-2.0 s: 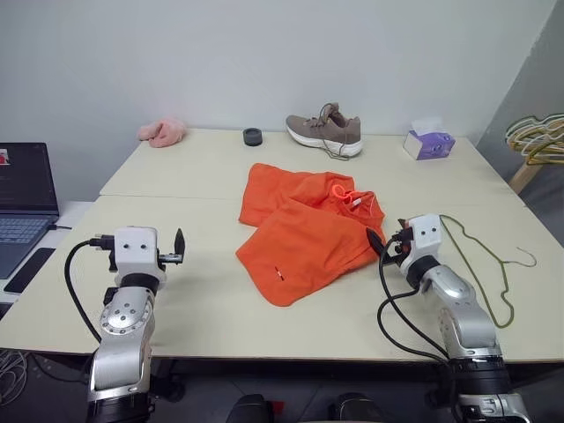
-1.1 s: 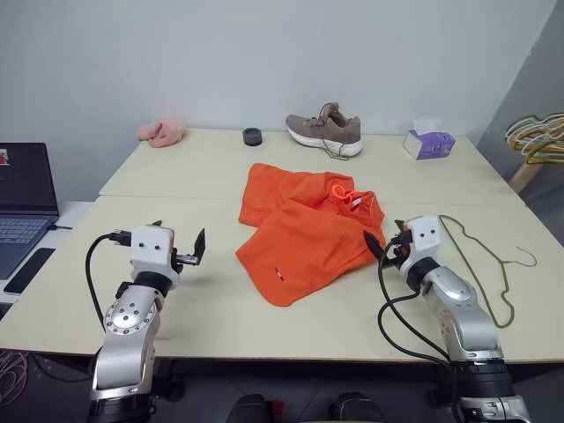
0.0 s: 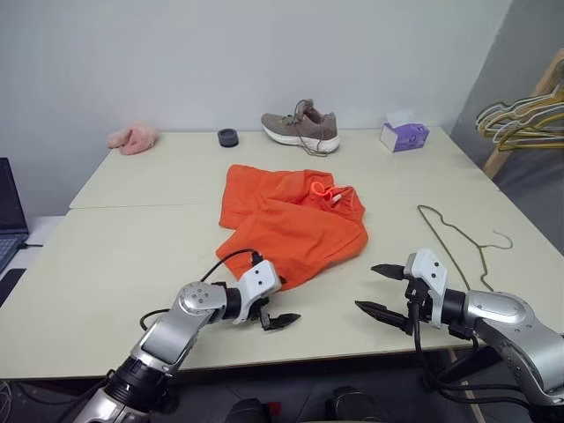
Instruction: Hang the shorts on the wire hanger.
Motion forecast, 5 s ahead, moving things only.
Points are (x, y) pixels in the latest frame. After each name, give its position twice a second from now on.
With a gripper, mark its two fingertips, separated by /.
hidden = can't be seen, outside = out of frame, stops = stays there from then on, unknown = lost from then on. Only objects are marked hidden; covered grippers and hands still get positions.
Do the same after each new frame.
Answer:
orange shorts: (289, 227) (285, 223) (280, 216) (271, 207) (261, 207) (254, 205) (261, 222) (268, 239) (262, 223) (257, 208) (266, 243)
green wire hanger: (465, 252) (462, 250) (462, 249) (459, 248) (463, 250) (464, 251) (461, 249) (456, 247) (445, 241) (434, 236) (456, 249)
left gripper: (285, 280)/(300, 315) (261, 269)/(270, 285) (235, 253)/(239, 257) (202, 220)/(205, 224) (184, 224)/(187, 228) (177, 234)/(179, 237) (190, 265)/(192, 269) (196, 278)/(197, 283) (195, 271)/(197, 275) (195, 264)/(197, 268) (205, 311)/(208, 316)
right gripper: (354, 301)/(370, 268) (353, 300)/(367, 265) (349, 293)/(362, 256) (337, 261)/(350, 226) (298, 253)/(300, 220) (301, 228)/(299, 223) (324, 238)/(322, 233) (329, 261)/(328, 255) (320, 242)/(318, 237) (310, 222)/(309, 219) (331, 274)/(330, 271)

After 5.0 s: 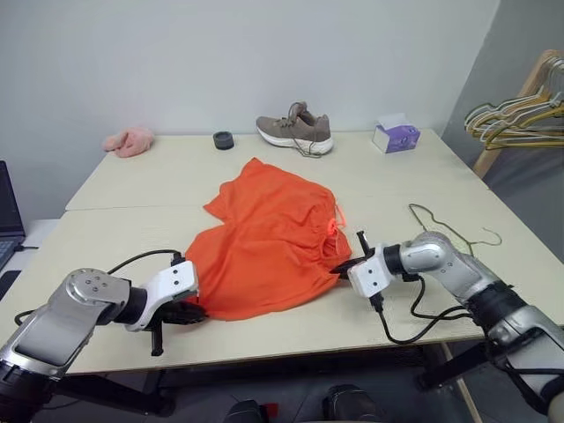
orange shorts: (266, 243) (273, 261) (275, 262) (266, 261) (259, 262) (267, 249) (278, 238) (282, 241) (278, 243) (281, 242) (285, 264)
green wire hanger: (456, 249) (456, 249) (459, 250) (449, 245) (445, 242) (446, 242) (443, 241) (446, 241) (441, 240) (447, 242) (446, 241)
left gripper: (205, 311)/(208, 316) (211, 330)/(212, 338) (229, 297)/(238, 338) (256, 271)/(267, 305) (249, 278)/(260, 313) (248, 289)/(257, 325) (248, 292)/(258, 327) (254, 283)/(264, 319) (253, 271)/(264, 305) (246, 278)/(257, 313) (240, 274)/(251, 310)
right gripper: (331, 274)/(330, 271) (337, 299)/(336, 295) (340, 300)/(330, 251) (347, 235)/(366, 206) (331, 247)/(345, 220) (333, 216)/(338, 210) (328, 183)/(346, 146) (348, 233)/(359, 197) (354, 271)/(368, 241) (340, 278)/(353, 257) (359, 302)/(364, 289)

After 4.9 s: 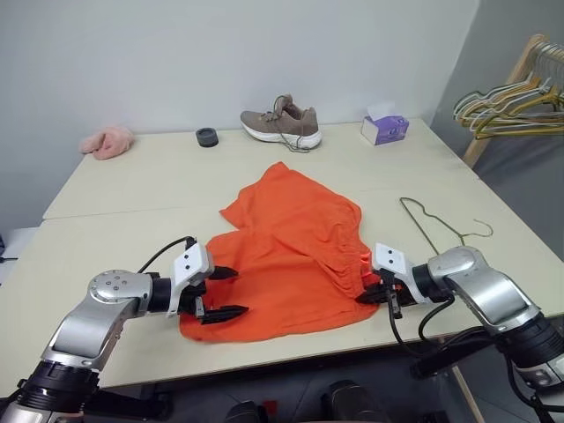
orange shorts: (285, 263) (287, 264) (283, 265) (282, 265) (279, 263) (274, 263) (275, 263) (269, 263) (276, 261) (280, 254) (273, 244)
green wire hanger: (446, 241) (446, 241) (440, 239) (439, 238) (439, 238) (441, 240) (441, 239) (433, 234) (437, 237) stops
left gripper: (239, 273)/(249, 308) (245, 278)/(256, 314) (248, 281)/(258, 315) (247, 260)/(262, 293) (244, 242)/(262, 274) (241, 233)/(262, 263) (252, 233)/(272, 263) (242, 275)/(253, 310) (229, 301)/(232, 342) (229, 306)/(229, 320) (220, 307)/(222, 313)
right gripper: (355, 300)/(361, 292) (374, 309)/(373, 278) (371, 235)/(389, 212) (347, 231)/(358, 213) (326, 223)/(329, 215) (315, 234)/(319, 226) (363, 196)/(389, 173) (360, 275)/(375, 244) (356, 294)/(363, 253) (356, 310)/(353, 266) (345, 265)/(343, 253)

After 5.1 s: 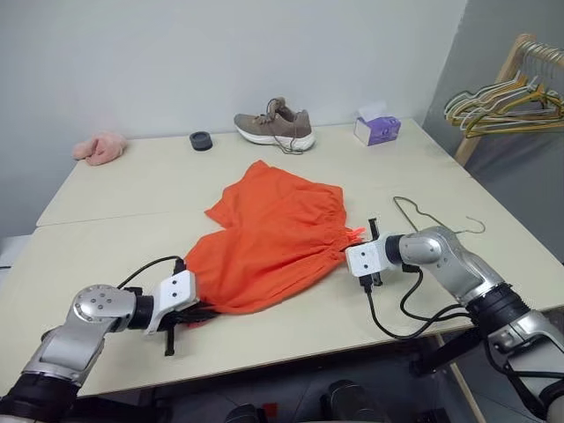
orange shorts: (271, 242) (276, 276) (276, 283) (273, 289) (267, 292) stops
green wire hanger: (440, 240) (447, 242) (447, 242) (447, 240) (439, 235) (440, 243) (436, 245) (435, 246) (431, 240) (402, 212) (357, 188)
left gripper: (218, 307)/(220, 313) (212, 350)/(219, 363) (246, 331)/(244, 362) (283, 259)/(287, 295) (304, 238)/(307, 274) (295, 239)/(300, 275) (290, 239)/(295, 274) (293, 238)/(297, 274) (284, 217)/(295, 251) (265, 182)/(284, 212) (264, 190)/(278, 213)
right gripper: (342, 253)/(341, 249) (364, 290)/(362, 286) (381, 299)/(377, 269) (418, 227)/(446, 219) (433, 246)/(458, 241) (439, 250)/(459, 247) (434, 249)/(463, 245) (444, 253)/(464, 250) (447, 242)/(452, 239) (423, 207)/(426, 202) (383, 178)/(384, 174)

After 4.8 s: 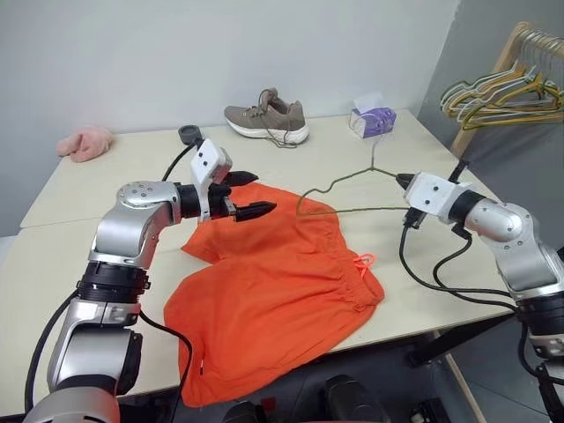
green wire hanger: (370, 189) (338, 188) (319, 193) (320, 210) (326, 226) (331, 229) (336, 232) (369, 243) (421, 259) (406, 271) (397, 271)
left gripper: (259, 177)/(277, 204) (271, 210)/(280, 225) (276, 233)/(279, 241) (271, 241)/(273, 246) (269, 244)/(272, 250) (273, 240)/(277, 255) (276, 236)/(281, 260) (266, 233)/(273, 259) (248, 231)/(256, 254) stops
right gripper: (396, 180)/(397, 175) (365, 176)/(366, 172) (343, 185)/(344, 177) (351, 216)/(357, 190) (373, 252)/(383, 213) (372, 257)/(379, 232) (372, 262)/(376, 252) (399, 283)/(402, 278) (443, 314)/(447, 309) (433, 323)/(436, 319) (424, 324)/(427, 320)

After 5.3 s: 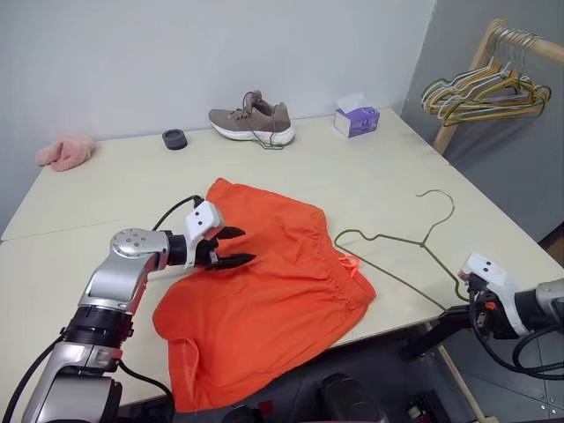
orange shorts: (257, 295) (256, 296) (256, 296) (260, 288) (264, 278) (266, 273) (262, 271) (257, 264) (250, 268) (245, 273) (240, 278)
green wire hanger: (416, 261) (415, 269) (404, 276) (387, 255) (371, 233) (353, 226) (345, 226) (326, 204) (308, 222) (300, 232) (297, 236)
left gripper: (246, 233)/(256, 256) (251, 234)/(260, 258) (246, 232)/(257, 255) (245, 229)/(256, 253) (243, 227)/(254, 251) (242, 225)/(254, 249) (241, 223)/(254, 248) (227, 200)/(243, 228) (227, 183)/(239, 220) (251, 196)/(254, 236) (257, 206)/(257, 245)
right gripper: (439, 318)/(441, 314) (439, 327)/(441, 323) (432, 336)/(434, 331) (404, 313)/(406, 309) (379, 292)/(380, 288) (360, 287)/(362, 284) (345, 278)/(347, 275) (342, 247)/(344, 243) (347, 245)/(348, 240) (343, 246)/(344, 241) (340, 250)/(341, 246)

